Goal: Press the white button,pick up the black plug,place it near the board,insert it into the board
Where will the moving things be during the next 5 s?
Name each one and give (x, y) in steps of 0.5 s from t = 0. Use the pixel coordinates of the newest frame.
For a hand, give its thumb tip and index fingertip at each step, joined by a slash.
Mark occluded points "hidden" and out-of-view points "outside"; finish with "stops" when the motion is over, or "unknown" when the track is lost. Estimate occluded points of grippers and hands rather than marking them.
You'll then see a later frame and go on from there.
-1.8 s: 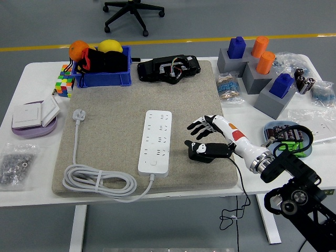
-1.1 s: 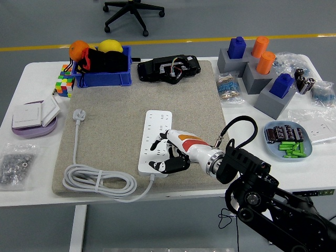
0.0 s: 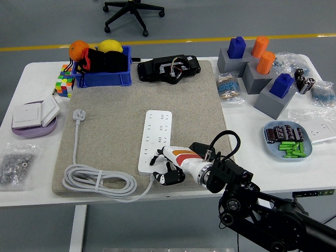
five-fingered robot hand: (154, 173)/(151, 164) (156, 172)/(152, 163) (153, 167)/(149, 158) (157, 144)/(152, 134) (180, 154)/(178, 125) (195, 161)/(199, 129) (202, 163)/(203, 137) (203, 164)/(204, 144) (203, 164)/(203, 146) (203, 162)/(202, 146) (202, 157)/(201, 141)
human hand with wristwatch on the right: outside outside outside (80, 14)/(83, 12) (119, 65)/(151, 68) (140, 112)/(173, 113) (143, 122)/(175, 121) stops

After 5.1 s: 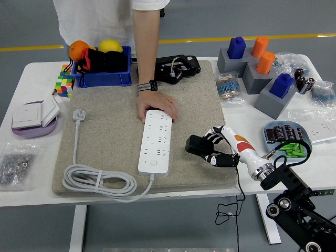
black plug adapter: (199, 146) (181, 140) (165, 142) (165, 144) (165, 146) (165, 146) (165, 146) (164, 146) (165, 147) (166, 148) (163, 149)
five-fingered robot hand: (202, 155)/(201, 139) (184, 150)/(181, 131) (169, 150)/(163, 133) (168, 152)/(162, 135) (168, 153)/(161, 136) (168, 154)/(160, 137) (168, 154)/(161, 138) (167, 154)/(160, 138) (170, 154)/(162, 138) (171, 155)/(163, 138) (165, 156)/(158, 140)

